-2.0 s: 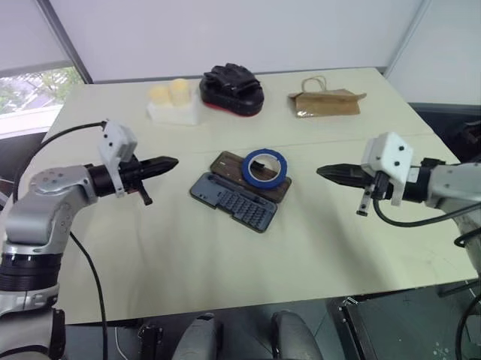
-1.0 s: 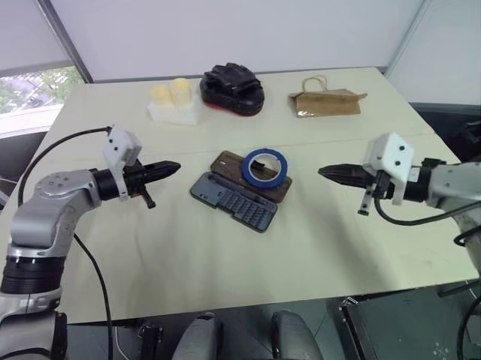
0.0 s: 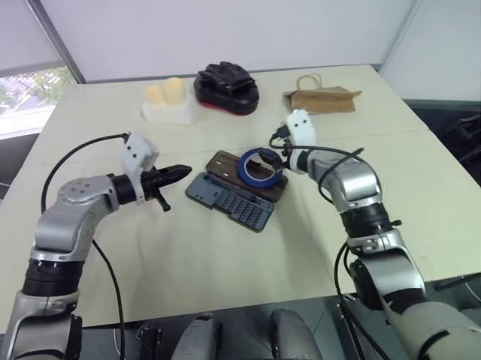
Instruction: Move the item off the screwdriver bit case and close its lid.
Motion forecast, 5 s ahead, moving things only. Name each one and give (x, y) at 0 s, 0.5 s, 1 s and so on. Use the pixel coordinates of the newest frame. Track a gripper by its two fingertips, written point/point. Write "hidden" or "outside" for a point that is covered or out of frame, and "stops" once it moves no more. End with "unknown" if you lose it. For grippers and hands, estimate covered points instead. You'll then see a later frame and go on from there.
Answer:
blue tape roll: (260, 167) (258, 169) (268, 169) (362, 148) (394, 173) (389, 184) (389, 184) (389, 184) (389, 184) (386, 183) (385, 182)
screwdriver bit case with tinted lid: (237, 191) (232, 191) (232, 191) (233, 190) (233, 190) (233, 190) (233, 190) (233, 190) (232, 189) (231, 188) (222, 192)
right gripper: (259, 153)/(282, 151) (265, 164)/(283, 164) (274, 166)/(283, 164) (373, 148)/(378, 146) (405, 172)/(410, 170) (399, 178)/(436, 174) (321, 178)/(349, 174) (269, 182)/(288, 178) (269, 181)/(282, 180) (267, 181)/(273, 180) (260, 188)/(263, 186)

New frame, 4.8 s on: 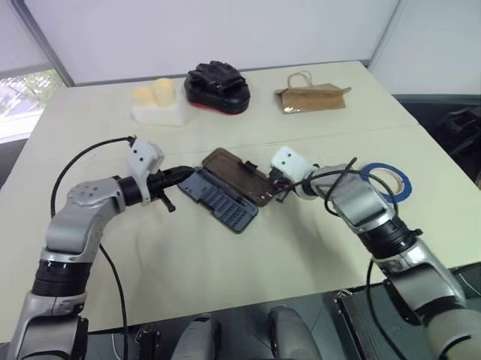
screwdriver bit case with tinted lid: (227, 190) (214, 196) (215, 196) (214, 196) (213, 196) (215, 196) (216, 192) (218, 196) (224, 206) (236, 205) (240, 207)
left gripper: (194, 169)/(194, 171) (195, 166)/(195, 169) (204, 165)/(204, 167) (210, 162)/(210, 165) (214, 160)/(214, 163) (212, 162)/(212, 164) (208, 164)/(208, 166) stops
right gripper: (265, 185)/(268, 184) (252, 191)/(256, 188) (253, 172)/(277, 168) (262, 168)/(294, 162) (263, 179)/(291, 174) (247, 188)/(270, 184) (251, 191)/(262, 188) (256, 191)/(260, 189) (261, 189)/(263, 186) (263, 177)/(264, 174) (262, 172)/(262, 169)

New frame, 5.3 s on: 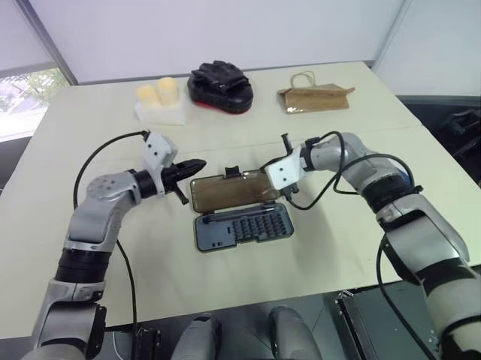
blue tape roll: (388, 184) (386, 183) (384, 182) (383, 181) (383, 181) (381, 181) (377, 180) (380, 182) stops
screwdriver bit case with tinted lid: (240, 209) (240, 211) (238, 211) (238, 211) (238, 211) (236, 210) (227, 205) (224, 207) stops
left gripper: (206, 161)/(206, 164) (210, 187)/(210, 190) (211, 235)/(211, 237) (213, 236)/(213, 238) (214, 236)/(214, 238) (214, 236)/(214, 238) (212, 230)/(212, 232) (213, 206)/(213, 209) (205, 182)/(203, 186) (193, 172)/(190, 179) (194, 174)/(193, 178)
right gripper: (260, 171)/(260, 168) (261, 187)/(254, 160) (263, 184)/(259, 153) (260, 181)/(258, 153) (257, 182)/(259, 158) (255, 182)/(260, 164) (257, 178)/(259, 174) (251, 173)/(251, 170) (249, 169)/(249, 166) (247, 166)/(247, 163) (253, 181)/(250, 153)

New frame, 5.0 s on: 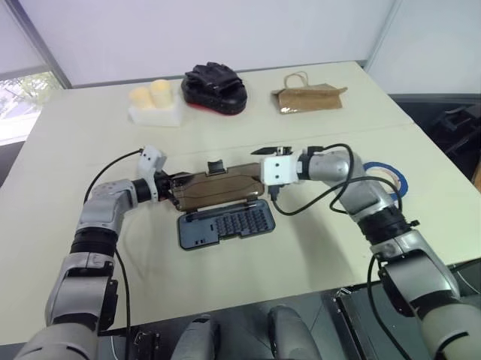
blue tape roll: (382, 182) (385, 183) (391, 186) (394, 187) (394, 188) (395, 189) (394, 189) (393, 188) (392, 188) (389, 187) (387, 186)
screwdriver bit case with tinted lid: (222, 205) (225, 214) (233, 222) (235, 222) (236, 222) (236, 222) (235, 222) (234, 222) (232, 223) (229, 224) (226, 225)
left gripper: (194, 174)/(193, 178) (202, 189)/(201, 193) (202, 220)/(202, 223) (212, 211)/(212, 213) (215, 217)/(215, 219) (218, 220)/(217, 222) (224, 207)/(223, 209) (230, 200)/(229, 202) (234, 201)/(232, 203) (232, 201)/(231, 204) (229, 202)/(227, 205)
right gripper: (253, 181)/(250, 153) (298, 182)/(302, 146) (277, 179)/(291, 148) (258, 207)/(269, 177) (253, 228)/(261, 197) (251, 234)/(256, 216) (244, 246)/(246, 241) (239, 249)/(240, 246) (235, 244)/(237, 241) (229, 242)/(231, 239) (226, 242)/(227, 239)

